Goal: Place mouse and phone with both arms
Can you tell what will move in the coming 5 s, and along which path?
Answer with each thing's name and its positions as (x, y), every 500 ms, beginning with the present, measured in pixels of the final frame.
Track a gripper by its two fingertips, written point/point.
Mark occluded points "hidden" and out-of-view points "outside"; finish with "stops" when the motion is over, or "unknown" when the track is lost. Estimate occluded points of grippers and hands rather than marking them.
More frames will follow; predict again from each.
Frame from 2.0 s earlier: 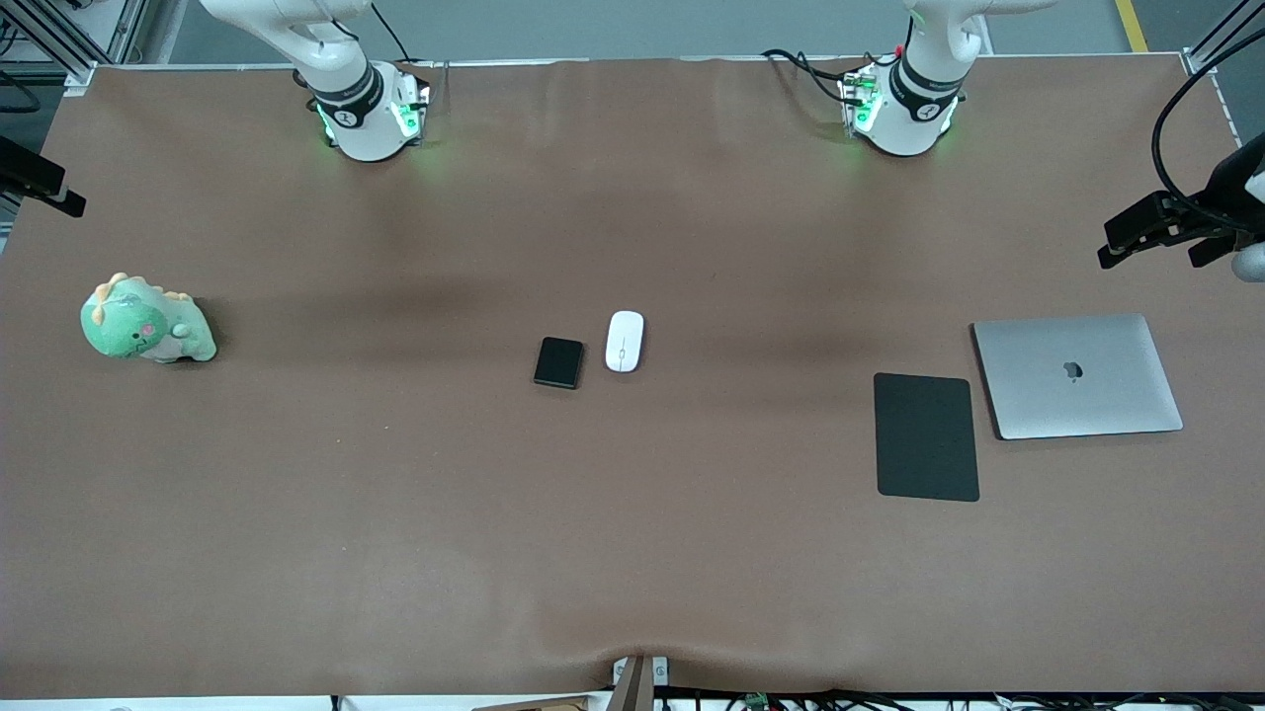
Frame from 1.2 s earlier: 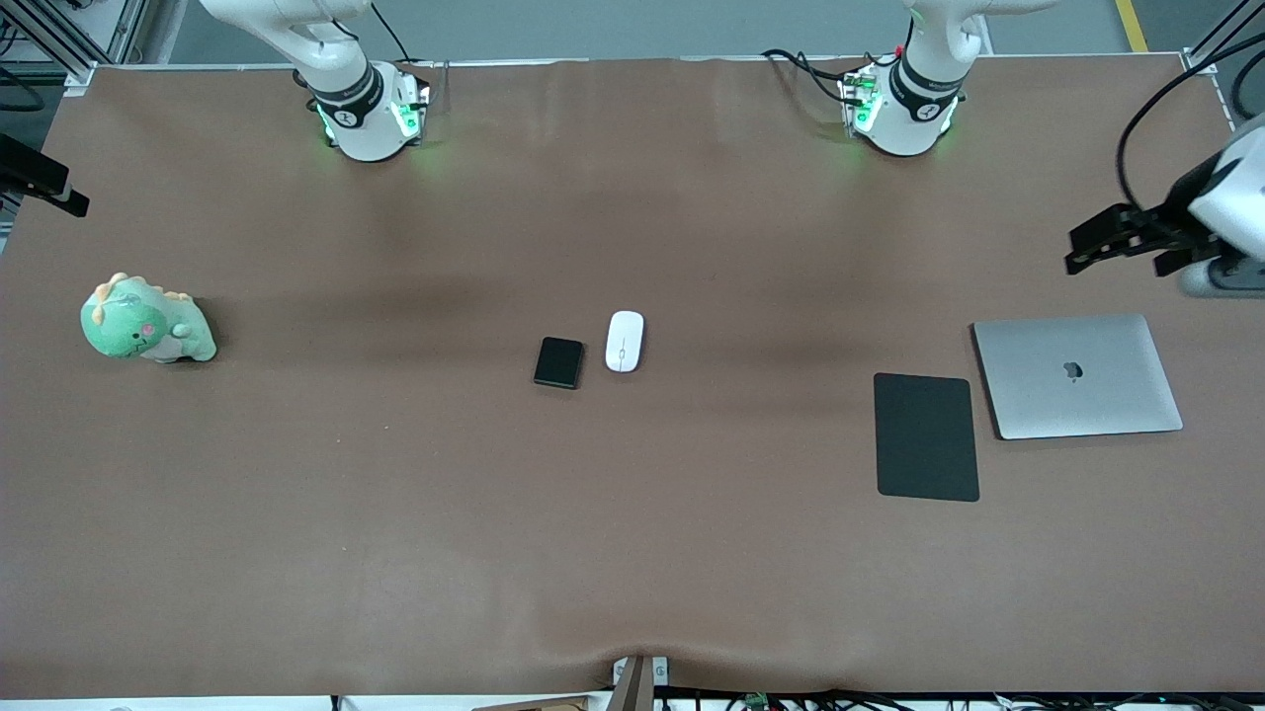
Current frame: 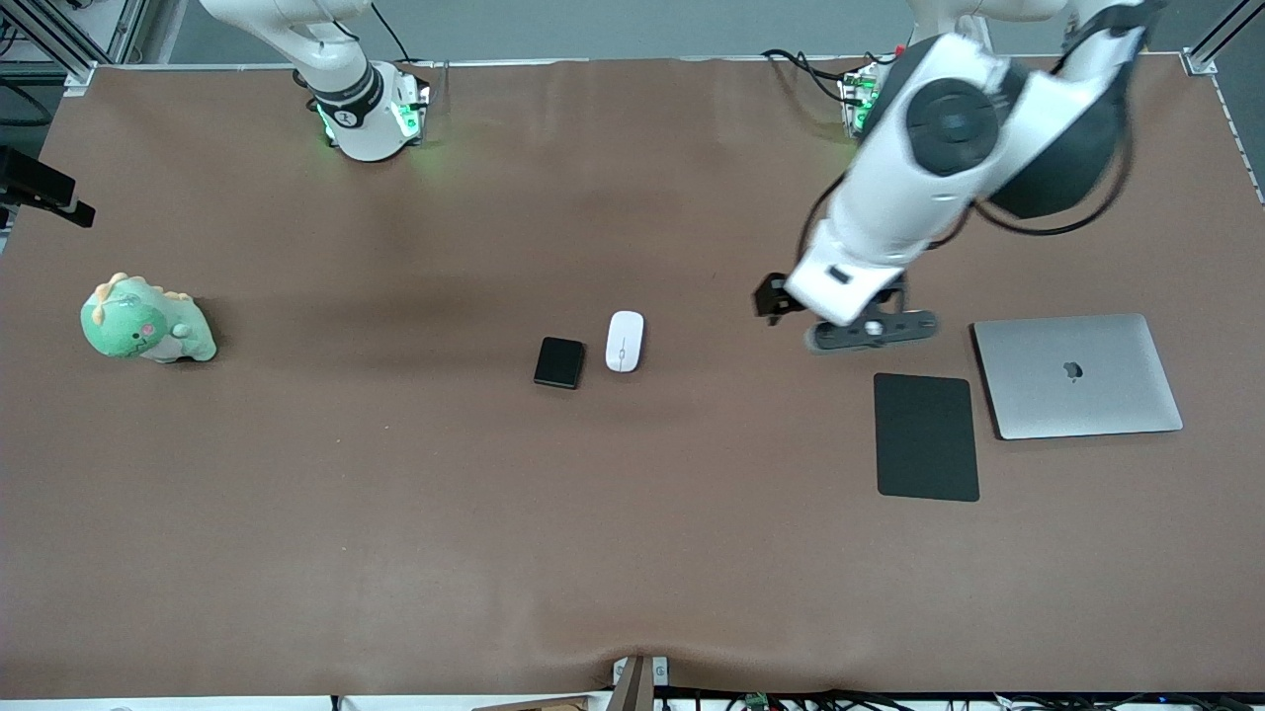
white computer mouse: (625, 340) (625, 340) (625, 340) (625, 340) (625, 340) (625, 340) (626, 342) (628, 345) (660, 372) (691, 399) (802, 450)
robot's left gripper: (769, 319)/(838, 311) (674, 329)/(736, 323) (629, 329)/(688, 328) (606, 345)/(661, 352) (601, 345)/(651, 356) (598, 336)/(646, 346) (602, 340)/(650, 348) (610, 344)/(641, 348) (609, 356)/(641, 359) (648, 395)/(685, 392) (774, 462)/(811, 448)
robot's right gripper: (9, 222)/(90, 220) (20, 234)/(100, 233) (39, 258)/(117, 257) (56, 268)/(132, 267) (96, 274)/(167, 273) (162, 299)/(228, 292) (216, 299)/(279, 289) (270, 287)/(329, 273) (329, 304)/(384, 291) (413, 300)/(467, 291) (499, 311)/(551, 306)

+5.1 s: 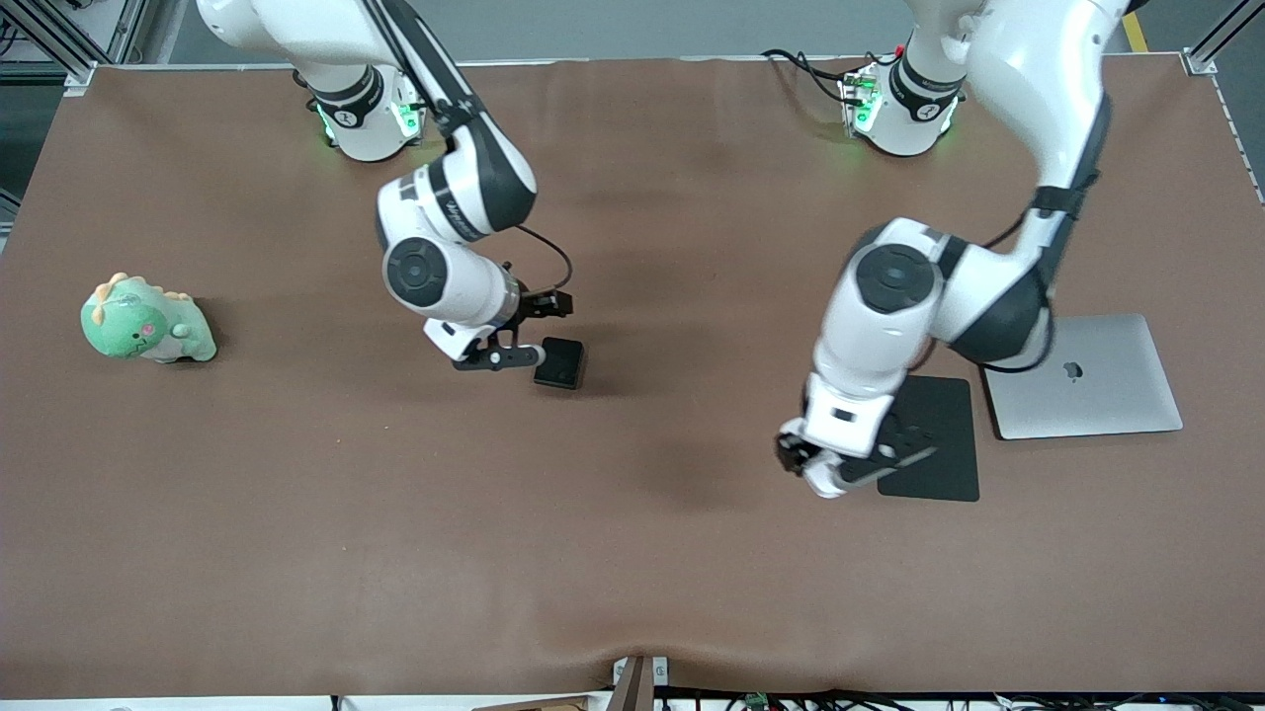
white computer mouse: (824, 460) (893, 455) (962, 451) (949, 442) (930, 443) stops
small black phone: (559, 361) (559, 361) (559, 361) (559, 361) (559, 361) (558, 362) (542, 363) (502, 359) (432, 349) (375, 342) (312, 336)
robot's left gripper: (798, 471)/(834, 456) (896, 482)/(932, 467) (952, 460)/(990, 456) (934, 442)/(969, 447) (914, 446)/(948, 451) (907, 447)/(940, 451) (898, 444)/(939, 451) (911, 454)/(965, 461) (966, 445)/(1030, 451) (1025, 435)/(1096, 435) (1062, 348)/(1138, 346)
robot's right gripper: (509, 315)/(562, 310) (515, 352)/(565, 350) (517, 360)/(567, 361) (537, 357)/(586, 358) (539, 357)/(587, 357) (540, 359)/(581, 358) (524, 351)/(566, 351) (487, 353)/(530, 353) (410, 342)/(454, 341) (355, 338)/(398, 333) (290, 334)/(330, 326)

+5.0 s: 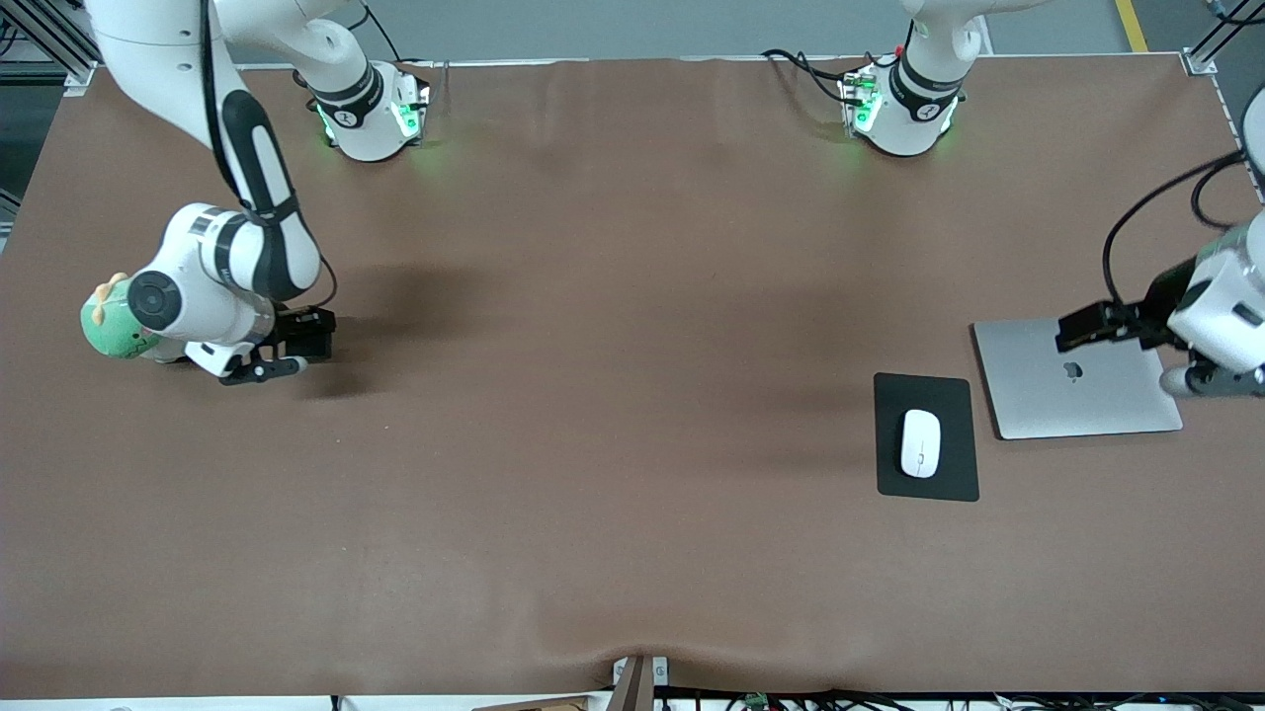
robot's left gripper: (1063, 345)/(1139, 342) (1089, 264)/(1173, 262) (1102, 231)/(1189, 234) (1093, 229)/(1179, 233) (1084, 230)/(1169, 234) (1081, 239)/(1165, 242) stops
robot's right gripper: (288, 334)/(329, 326) (280, 329)/(320, 321) (280, 328)/(322, 321) (276, 337)/(323, 324) (201, 358)/(254, 331) (126, 405)/(197, 376) (12, 415)/(108, 396) outside/(81, 329) (28, 280)/(114, 255) (69, 231)/(151, 202) (74, 197)/(158, 185)

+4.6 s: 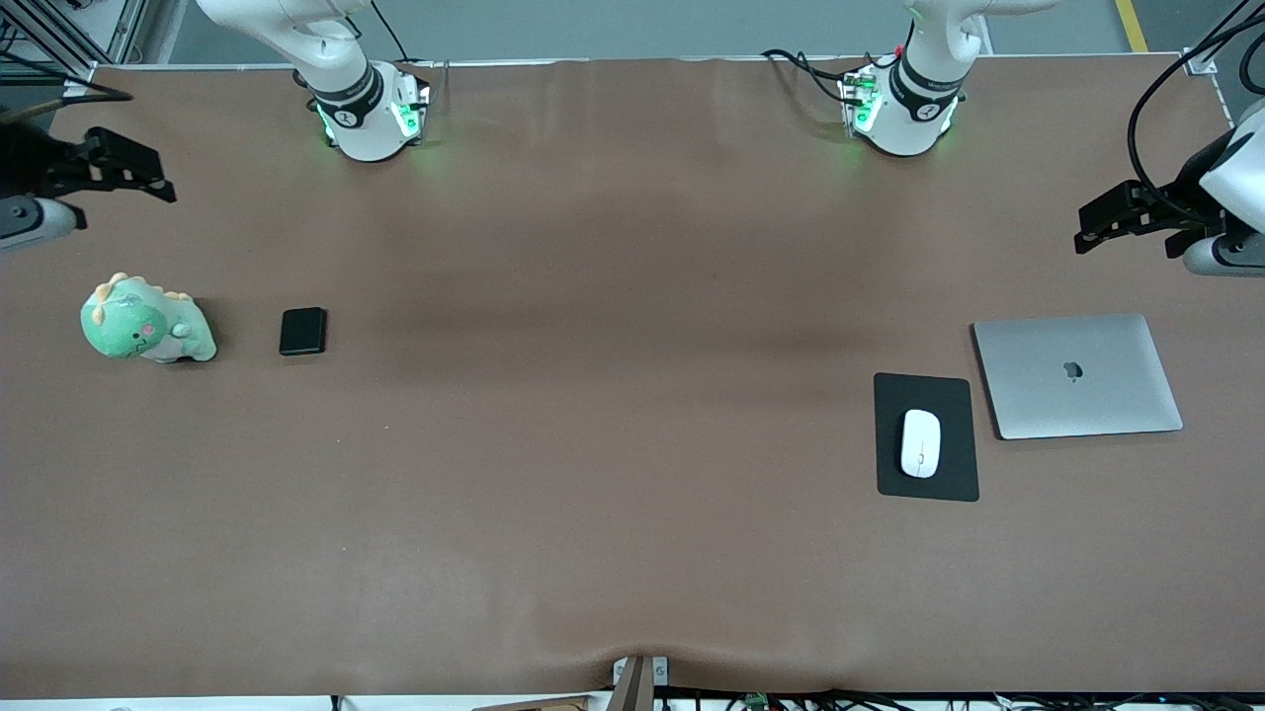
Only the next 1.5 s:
robot's right gripper: (88, 220)/(170, 194) (67, 188)/(150, 180) (18, 191)/(100, 190) (16, 198)/(99, 197)

